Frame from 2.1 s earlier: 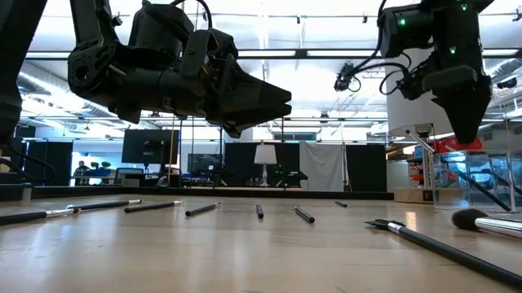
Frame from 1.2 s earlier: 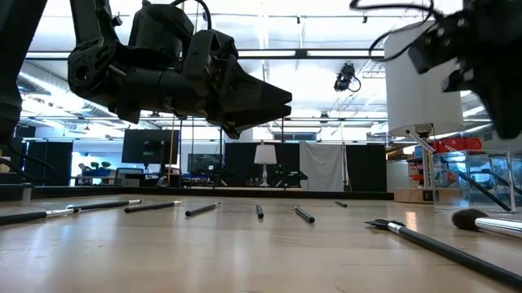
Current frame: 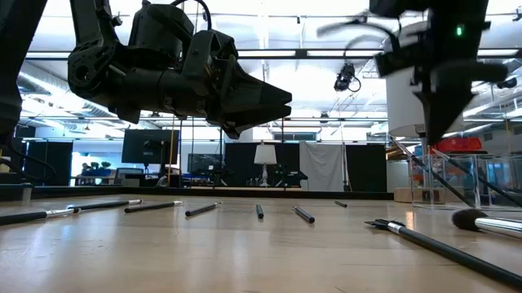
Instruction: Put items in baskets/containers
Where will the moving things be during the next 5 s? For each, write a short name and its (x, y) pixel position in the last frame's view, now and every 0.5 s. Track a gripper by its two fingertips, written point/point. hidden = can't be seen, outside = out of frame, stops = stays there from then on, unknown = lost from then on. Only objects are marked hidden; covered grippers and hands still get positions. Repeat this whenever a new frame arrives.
fluffy blush brush: hidden hidden hidden hidden hidden hidden hidden hidden (403, 25) (392, 28) (374, 33)
robot's left gripper: (292, 111)/(292, 99) (292, 112)/(292, 99) (292, 111)/(292, 99) (292, 111)/(292, 100) (292, 112)/(292, 100) (292, 112)/(292, 100) (292, 112)/(292, 100) (293, 104)/(292, 91) (307, 42)/(301, 23) (344, 17)/outside (349, 15)/outside
robot's right gripper: (433, 143)/(433, 143) (423, 80)/(423, 81) outside outside outside outside outside (506, 99)/(507, 101) (407, 27)/(408, 29) (371, 18)/(372, 19) (360, 25)/(361, 26)

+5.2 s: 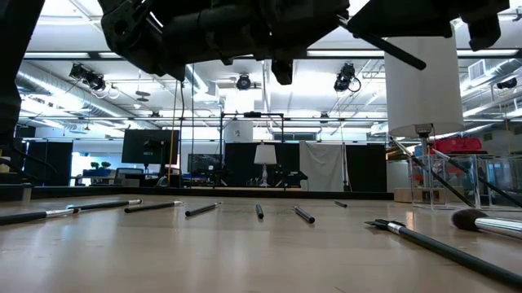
fluffy blush brush: (367, 35) (361, 59) (356, 75) (353, 81) (352, 83) (379, 103) (444, 77) (482, 110) (490, 133) (493, 149) (498, 152)
robot's left gripper: (349, 12)/(349, 4) (349, 25)/(349, 23) (347, 46)/(347, 42) (347, 47)/(347, 44) (346, 51)/(346, 47) (333, 57)/(334, 38) (302, 80)/(305, 66) (298, 81)/(300, 65) stops
robot's right gripper: (351, 31)/(352, 32) (347, 43)/(352, 48) (317, 88)/(323, 93) (323, 79)/(326, 83) (328, 79)/(330, 83) (354, 104)/(355, 104) (436, 70)/(437, 71) (472, 117)/(474, 117) (476, 137)/(476, 137) (475, 148)/(477, 147) (470, 145)/(476, 142)

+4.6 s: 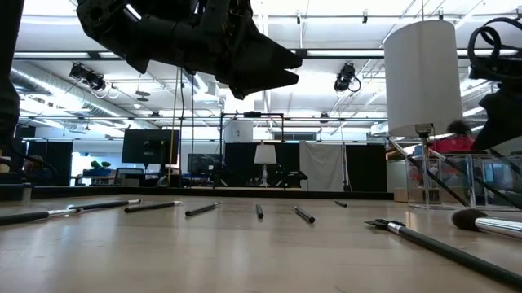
fluffy blush brush: (493, 152) (499, 152) (504, 152) (511, 136) (511, 136) (507, 141) (492, 162) stops
black eyeshadow brush: (104, 205) (104, 205) (104, 205) (104, 205) (104, 205) (104, 205) (104, 205) (104, 205) (104, 205) (104, 205) (61, 204)
robot's left gripper: (299, 79)/(301, 63) (299, 79)/(301, 63) (299, 77)/(301, 61) (299, 77)/(301, 61) (299, 77)/(301, 61) (299, 77)/(301, 61) (299, 78)/(301, 61) (266, 70)/(265, 53) (125, 139)/(130, 136) (116, 170)/(133, 177) (111, 205)/(125, 208)
robot's right gripper: (474, 149)/(478, 148) (469, 143)/(475, 141) (468, 133)/(474, 133) (455, 99)/(452, 108) (480, 57)/(473, 72) (520, 130)/(520, 130) (454, 127)/(454, 127) (356, 38)/(356, 38) (328, 68)/(328, 68) (322, 64)/(322, 64) (321, 58)/(321, 58)

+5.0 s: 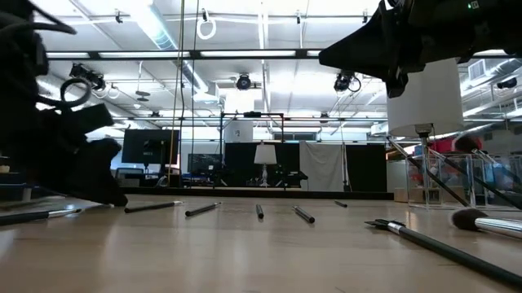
black eyeshadow brush: (61, 204) (29, 203) (14, 207) (9, 209) (20, 207) (49, 204) (74, 202) (74, 202) (74, 202) (75, 202) (80, 191)
robot's left gripper: (111, 205)/(125, 208) (101, 204)/(113, 208) (25, 176)/(18, 186) outside (10, 213)/(8, 213) (104, 199)/(104, 199) (115, 204)/(117, 204) (108, 203)/(110, 206) (100, 206)/(102, 209) (99, 209)/(99, 209) (103, 204)/(104, 204)

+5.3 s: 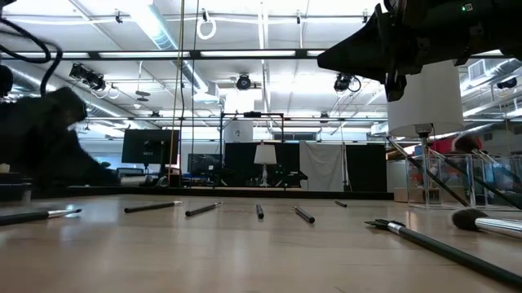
black brush with tan bristles: (429, 173) (429, 173) (429, 173) (429, 173) (429, 173) (429, 173) (429, 173) (429, 173) (429, 173) (429, 173) (440, 173)
black eyeshadow brush: (85, 181) (141, 107) (197, 33) (205, 16) (216, 27) (292, 45) (421, 56) (481, 91) (490, 145) (477, 155) (486, 168)
robot's left gripper: (118, 180)/(118, 180) (164, 83)/(163, 82) (233, 1)/outside outside (239, 2)/outside (239, 30)/(233, 14) (236, 56)/(232, 41) (236, 59)/(232, 45) (239, 64)/(237, 51) (238, 66)/(236, 53) (237, 72)/(235, 60)
robot's right gripper: (319, 61)/(319, 62) (310, 33)/(310, 41) (255, 7)/(262, 24) outside outside (302, 17)/(302, 18) (445, 41)/(445, 42) (475, 74)/(475, 74) (460, 105)/(460, 105) (446, 122)/(446, 122) (460, 137)/(460, 137)

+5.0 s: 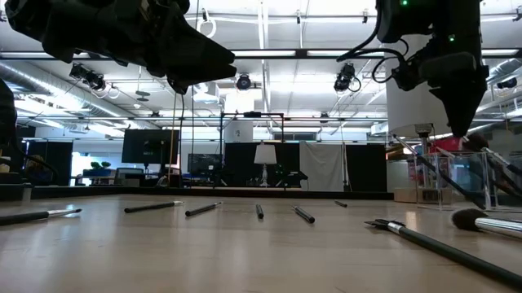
thin black makeup brush: (203, 209) (203, 209) (203, 209) (203, 209) (203, 209) (203, 209) (204, 209) (205, 210) (210, 210) (226, 211) (237, 211)
robot's left gripper: (237, 72)/(235, 60) (237, 72)/(235, 60) (237, 72)/(235, 60) (197, 107)/(194, 93) (149, 154)/(155, 149) (151, 203)/(163, 207) (146, 210)/(152, 216) (160, 209)/(157, 216) (167, 217)/(165, 220) (166, 222)/(165, 222) (175, 207)/(175, 207)
robot's right gripper: (460, 137)/(460, 137) (451, 136)/(456, 136) (388, 70)/(391, 82) outside/(316, 1) (289, 85)/(294, 97) (279, 65)/(285, 82) (277, 45)/(283, 72) (269, 42)/(276, 68) (271, 37)/(278, 64) (272, 33)/(279, 62) (274, 30)/(280, 59)

